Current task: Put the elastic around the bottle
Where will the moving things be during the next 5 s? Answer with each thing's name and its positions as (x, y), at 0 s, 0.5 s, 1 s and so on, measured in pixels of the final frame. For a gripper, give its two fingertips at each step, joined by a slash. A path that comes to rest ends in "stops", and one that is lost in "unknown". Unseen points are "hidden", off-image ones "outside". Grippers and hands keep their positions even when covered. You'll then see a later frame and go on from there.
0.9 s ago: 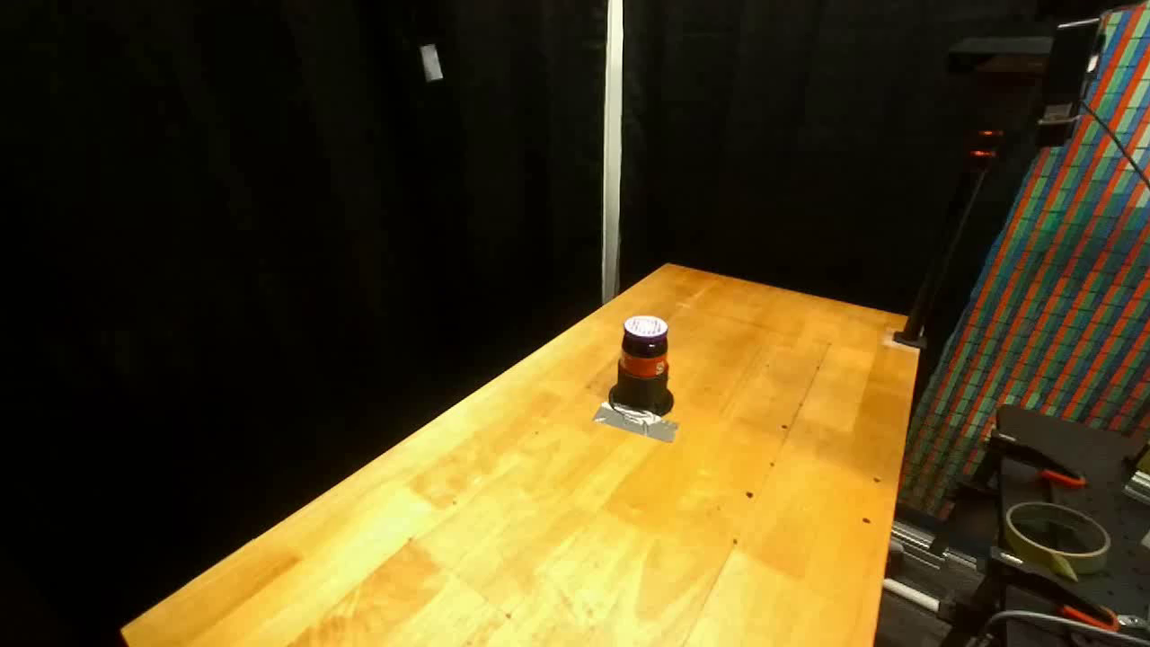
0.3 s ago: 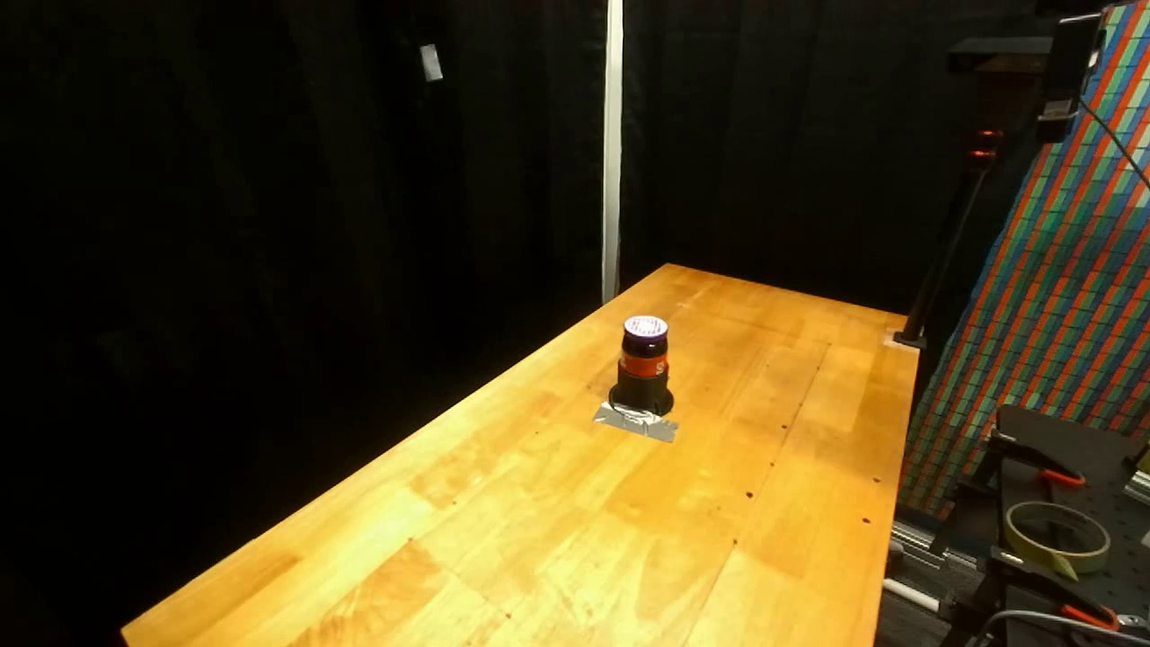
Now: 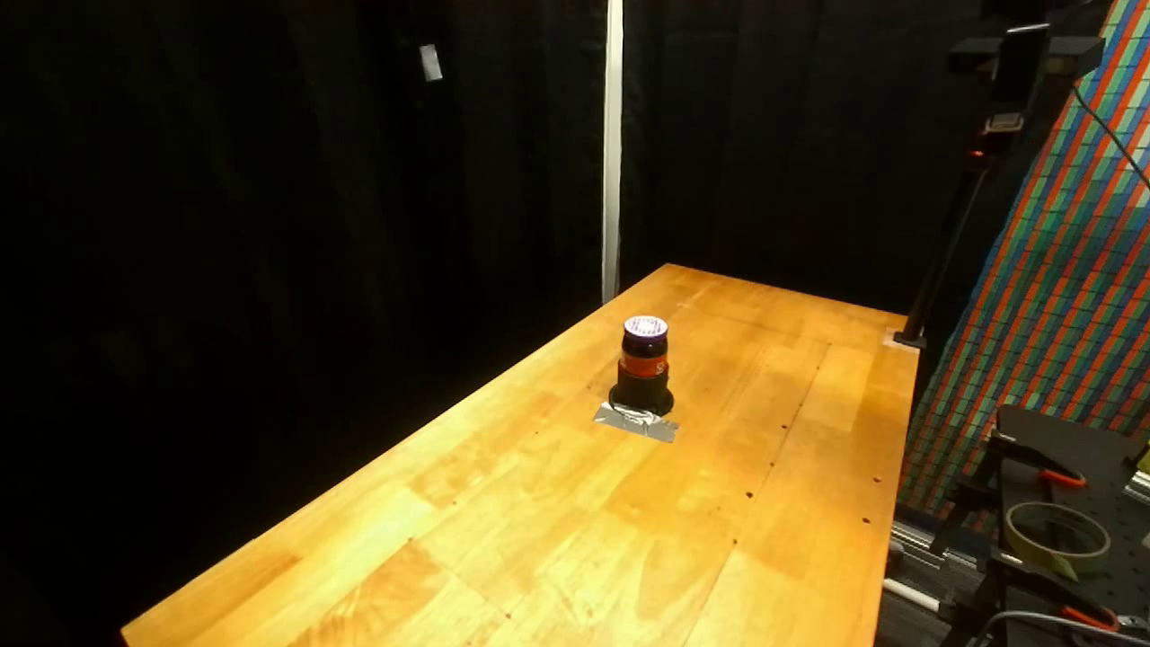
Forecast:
thin pale elastic band: (1001, 129) (808, 187) (663, 270) (638, 303) (632, 323) (630, 336) (638, 343) (651, 349) stops
gripper: (1001, 136)/(996, 152) (804, 189)/(791, 220) (675, 261)/(650, 290) (653, 294)/(625, 321) (648, 318)/(618, 342) (647, 330)/(614, 352) (658, 338)/(625, 361) (682, 341)/(648, 364) (704, 356)/(683, 371) (691, 358)/(687, 360) (683, 359)/(677, 362)

